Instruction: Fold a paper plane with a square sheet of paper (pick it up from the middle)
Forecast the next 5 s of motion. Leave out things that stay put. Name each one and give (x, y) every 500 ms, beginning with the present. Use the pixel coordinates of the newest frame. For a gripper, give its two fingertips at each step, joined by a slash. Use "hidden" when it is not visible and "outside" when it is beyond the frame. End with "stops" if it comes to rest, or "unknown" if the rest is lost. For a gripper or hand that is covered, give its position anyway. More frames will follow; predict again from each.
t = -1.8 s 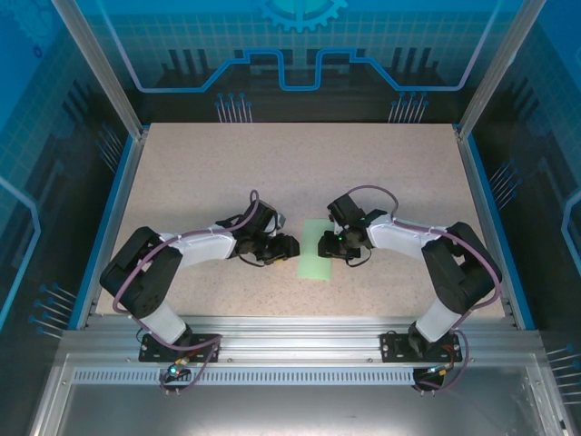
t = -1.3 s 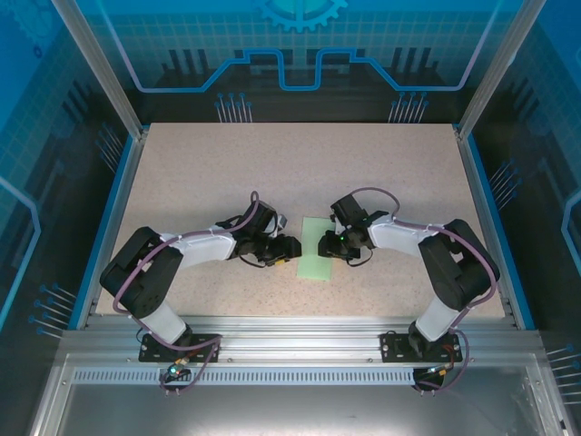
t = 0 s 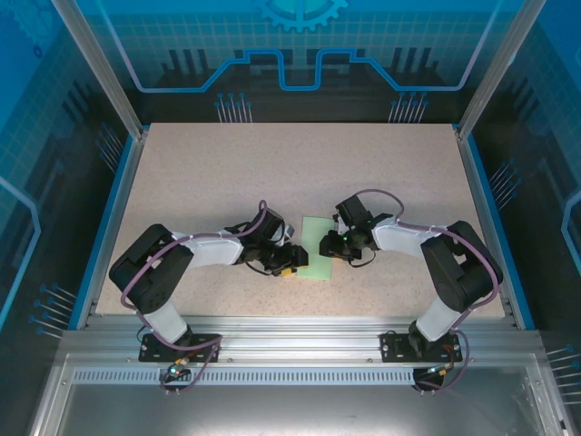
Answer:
robot's left gripper: (296, 270)/(307, 266) (296, 272)/(309, 267) (299, 271)/(310, 266) (303, 253)/(313, 248) (308, 247)/(312, 245) (307, 248)/(317, 242) (309, 247)/(315, 242) (309, 247)/(315, 243) (308, 247)/(315, 243) (302, 249)/(313, 242) (297, 240)/(306, 235)
robot's right gripper: (323, 253)/(332, 255) (323, 253)/(332, 255) (322, 253)/(332, 255) (321, 253)/(331, 255) (317, 249)/(331, 249) (303, 276)/(326, 265) (290, 277)/(313, 262) (300, 273)/(313, 265) (305, 270)/(309, 267) (311, 266)/(311, 266) (314, 259)/(315, 259)

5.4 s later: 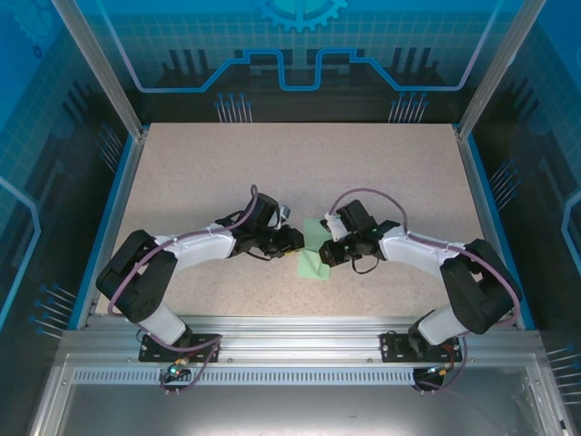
robot's left gripper: (299, 249)/(304, 246) (306, 257)/(312, 255) (312, 255)/(318, 253) (317, 257)/(323, 255) (318, 258)/(323, 256) (317, 258)/(322, 256) (320, 252)/(326, 250) (320, 252)/(326, 250) (319, 254)/(324, 252) stops
robot's right gripper: (321, 257)/(322, 257) (326, 255)/(327, 255) (326, 252)/(327, 252) (329, 254)/(330, 253) stops

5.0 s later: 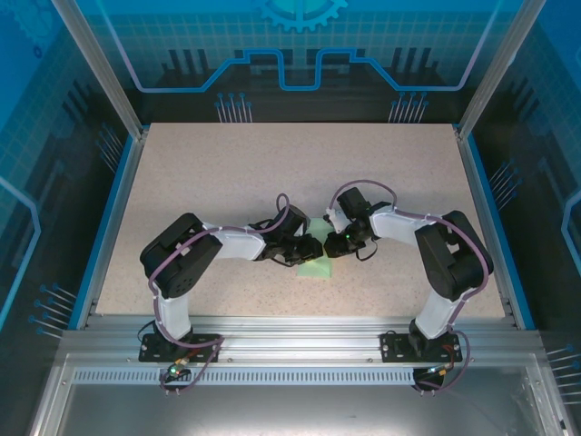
light green folded paper: (316, 248) (316, 247) (316, 247) (317, 247) (319, 250) (322, 253) (324, 256) (325, 256) (326, 257) stops
robot's left gripper: (316, 257)/(321, 255) (317, 256)/(322, 254) (317, 256)/(322, 254) (317, 256)/(322, 254) (317, 257)/(322, 255) (317, 257)/(322, 255) (317, 257)/(320, 256) (304, 249)/(308, 249) (312, 247)/(316, 246) (324, 273)/(326, 272) (330, 277)/(333, 277)
robot's right gripper: (328, 253)/(332, 252) (328, 259)/(330, 259) (321, 269)/(323, 269) (326, 274)/(328, 274) (328, 278)/(330, 279) (332, 284)/(335, 284) (333, 284)/(335, 284) (333, 284)/(335, 284) (334, 285)/(336, 285) (338, 287)/(340, 287) (339, 287)/(341, 287)

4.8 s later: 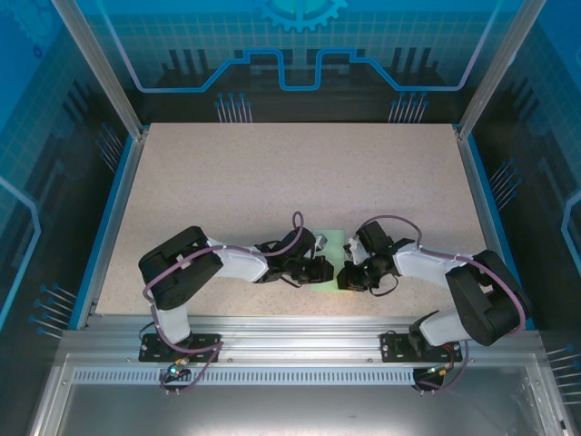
robot's left gripper: (331, 277)/(333, 277) (327, 274)/(328, 274) (324, 271)/(325, 271) (315, 259)/(316, 259) (307, 252)/(309, 252) (323, 264)/(325, 264) stops
robot's right gripper: (339, 287)/(341, 287) (339, 287)/(341, 288) (339, 287)/(341, 288) (339, 287)/(341, 287) (339, 287)/(341, 287) (339, 287)/(341, 287) (340, 290)/(343, 290) (351, 298)/(354, 299) (332, 277)/(335, 277) (327, 278)/(330, 279) (339, 284)/(343, 285)

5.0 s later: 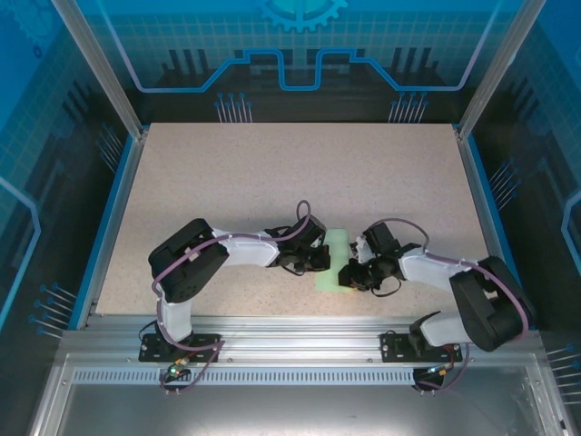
light green folded paper: (332, 260) (332, 260) (332, 260) (332, 260) (332, 260) (332, 260) (331, 260) (331, 260) (331, 259) (335, 246) (335, 237)
robot's left gripper: (326, 266)/(326, 266) (326, 266)/(326, 266) (325, 266)/(326, 266) (324, 266)/(326, 266) (323, 267)/(325, 267) (323, 267)/(324, 267) (323, 267)/(324, 267) (323, 267)/(324, 267) (322, 267)/(324, 267) (315, 255)/(325, 254) (244, 249)/(262, 243)
robot's right gripper: (339, 284)/(342, 285) (348, 291)/(353, 292) (347, 271)/(359, 275) (340, 272)/(350, 275) (340, 272)/(350, 275) (340, 272)/(349, 275) (337, 269)/(345, 272) (339, 267)/(345, 270) (338, 270)/(342, 272) (341, 267)/(341, 267) (345, 232)/(346, 232)

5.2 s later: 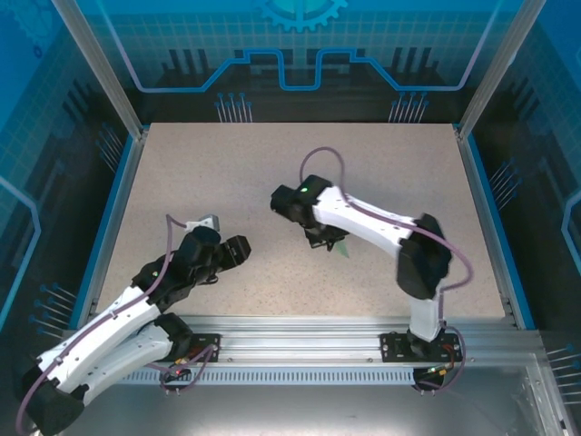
light green folded paper: (334, 234) (320, 239) (307, 243) stops
robot's left gripper: (226, 250)/(245, 243) (211, 255)/(230, 246) (254, 247)/(265, 244) (300, 244)/(302, 243) (297, 250)/(299, 249) (293, 252)/(294, 252) (288, 246)/(293, 246) (287, 252)/(290, 251) (286, 253)/(289, 252) (286, 253)/(289, 253) (282, 251)/(293, 250)
robot's right gripper: (337, 237)/(338, 237) (298, 254)/(306, 252) (314, 227)/(328, 229) (326, 245)/(338, 249) (321, 250)/(334, 254) (317, 253)/(330, 257) (314, 256)/(328, 260) (312, 256)/(327, 261) (310, 258)/(322, 262) (307, 250)/(318, 254) (310, 249)/(313, 251)

